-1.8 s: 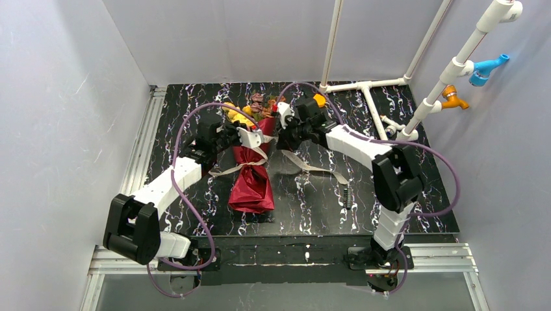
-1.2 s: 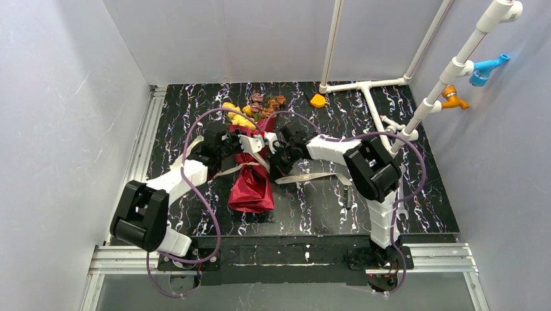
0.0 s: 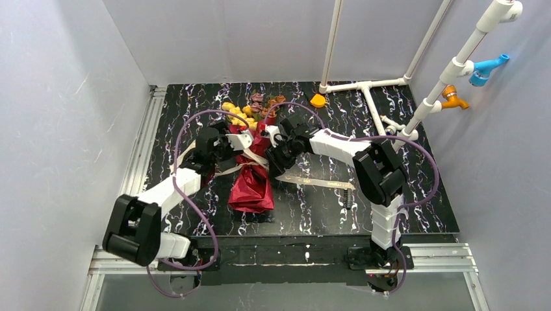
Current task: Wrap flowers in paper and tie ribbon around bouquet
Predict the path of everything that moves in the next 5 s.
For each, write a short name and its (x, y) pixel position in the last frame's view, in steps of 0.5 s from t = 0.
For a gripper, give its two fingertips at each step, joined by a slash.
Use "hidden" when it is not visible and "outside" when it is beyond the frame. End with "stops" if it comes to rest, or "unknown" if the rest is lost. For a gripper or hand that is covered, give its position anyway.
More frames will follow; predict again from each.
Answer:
beige ribbon: (261, 165) (261, 165) (261, 165) (261, 165) (260, 166) (261, 166) (268, 165) (274, 165) stops
left gripper: (245, 152)/(248, 148) (225, 161)/(234, 147) (204, 142)/(218, 132) (194, 129)/(207, 125) (191, 144)/(202, 136) (197, 141)/(205, 136) (225, 130)/(231, 125) (253, 119)/(256, 114) (250, 118)/(253, 108) (240, 123)/(241, 105) (230, 128)/(230, 102)
right gripper: (276, 175)/(269, 167) (275, 169)/(268, 160) (283, 168)/(275, 161) (291, 172)/(283, 167) (293, 175)/(285, 171) (295, 174)/(286, 170) (296, 169)/(287, 164) (298, 164)/(288, 157) (290, 166)/(280, 158) (279, 168)/(269, 160) (268, 171)/(258, 161)

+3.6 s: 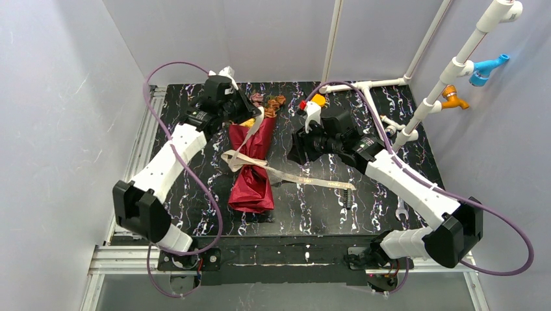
left gripper: (257, 114)/(261, 110) (247, 119)/(250, 107) (237, 125)/(238, 104) (227, 130)/(227, 102) (228, 147)/(228, 120) (230, 166)/(230, 140) stops
right gripper: (298, 164)/(288, 157) (287, 167)/(277, 159) (276, 169)/(266, 160) (265, 172)/(255, 161) (262, 170)/(253, 160) (260, 168)/(251, 159) (260, 166)/(253, 158) (258, 170)/(251, 161) (263, 169)/(257, 163) stops

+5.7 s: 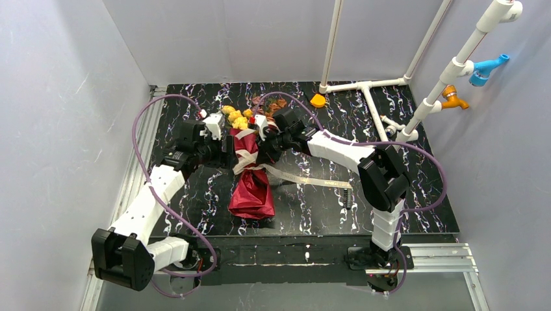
flower bouquet in red paper: (253, 158) (253, 158) (253, 158) (253, 158) (253, 158) (253, 158) (253, 158) (253, 158) (254, 158) (263, 154) (274, 150)
beige ribbon: (279, 168) (279, 168) (279, 168) (278, 168) (278, 168) (278, 168) (277, 168) (277, 168) (279, 167) (283, 162) (285, 157)
left gripper: (232, 168)/(232, 140) (241, 175)/(241, 154) (248, 176)/(248, 159) (253, 175)/(254, 160) (258, 173)/(259, 161) (262, 173)/(263, 163) (265, 168)/(265, 159) (268, 161)/(270, 155) (271, 160)/(274, 156) (272, 155)/(276, 152) (269, 154)/(274, 152)
right gripper: (261, 163)/(257, 160) (261, 163)/(257, 160) (261, 162)/(258, 159) (262, 161)/(258, 158) (263, 160)/(259, 157) (263, 160)/(259, 156) (265, 158)/(261, 154) (275, 156)/(269, 151) (295, 152)/(287, 146) (311, 146)/(301, 141) (312, 150)/(301, 145)

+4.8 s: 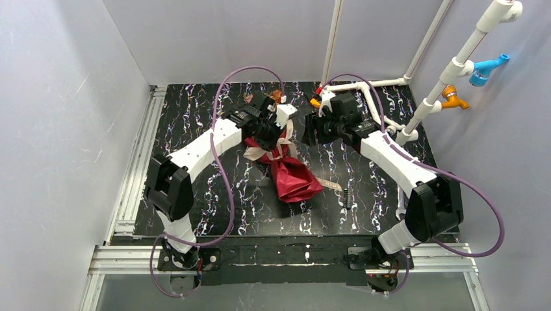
left gripper: (273, 149)/(277, 148) (263, 162)/(268, 160) (264, 166)/(270, 165) (264, 167)/(270, 166) (266, 168)/(272, 166) (267, 168)/(273, 166) (268, 167)/(274, 164) (268, 167)/(274, 163) (268, 166)/(274, 162) (258, 159)/(269, 156) (233, 158)/(248, 153)
right gripper: (313, 146)/(302, 141) (310, 156)/(299, 152) (292, 169)/(283, 162) (289, 170)/(281, 163) (284, 174)/(278, 167) (281, 177)/(275, 169) (281, 176)/(275, 169) (279, 174)/(275, 168) (278, 171)/(275, 166) stops

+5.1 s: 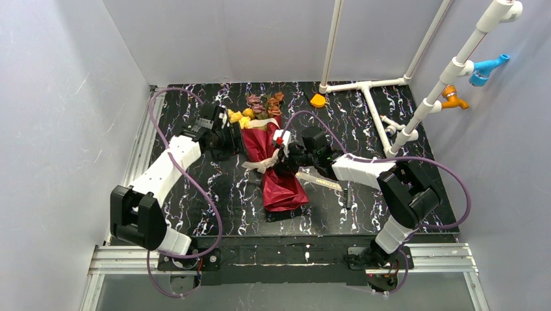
left gripper: (226, 158)/(241, 152) (232, 159)/(243, 154) (239, 160)/(246, 156) (245, 161)/(248, 157) (243, 161)/(245, 157) (239, 161)/(242, 158) (238, 162)/(240, 158) (238, 162)/(240, 158) (238, 162)/(240, 158) (238, 162)/(240, 158) (236, 166)/(239, 162)
right gripper: (277, 169)/(275, 164) (279, 171)/(276, 166) (280, 172)/(278, 167) (282, 174)/(279, 169) (283, 169)/(280, 164) (285, 165)/(281, 160) (287, 165)/(283, 160) (285, 161)/(281, 156) (283, 163)/(281, 158) (283, 166)/(281, 161) (294, 167)/(291, 162)

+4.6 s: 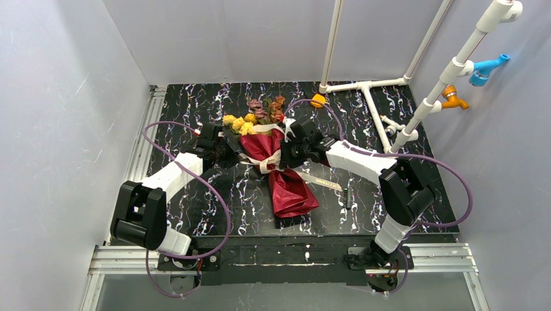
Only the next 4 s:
flower bouquet in red paper: (272, 157) (273, 157) (273, 157) (271, 157) (263, 158) (257, 155) (256, 150) stops
beige ribbon: (281, 163) (281, 165) (282, 166) (280, 167) (272, 167) (265, 165) stops
left gripper: (238, 162)/(240, 158) (236, 167)/(239, 163) (234, 172)/(237, 168) (229, 174)/(231, 171) (212, 171)/(215, 168) (202, 169)/(205, 165) (199, 156)/(194, 142) (199, 148)/(184, 117) (208, 171)/(194, 143)
right gripper: (283, 167)/(281, 162) (296, 167)/(293, 162) (308, 168)/(305, 163) (315, 168)/(311, 164) (308, 167)/(304, 163) (302, 165)/(298, 162) (298, 151)/(294, 140) (307, 142)/(302, 119) (333, 178)/(328, 160)

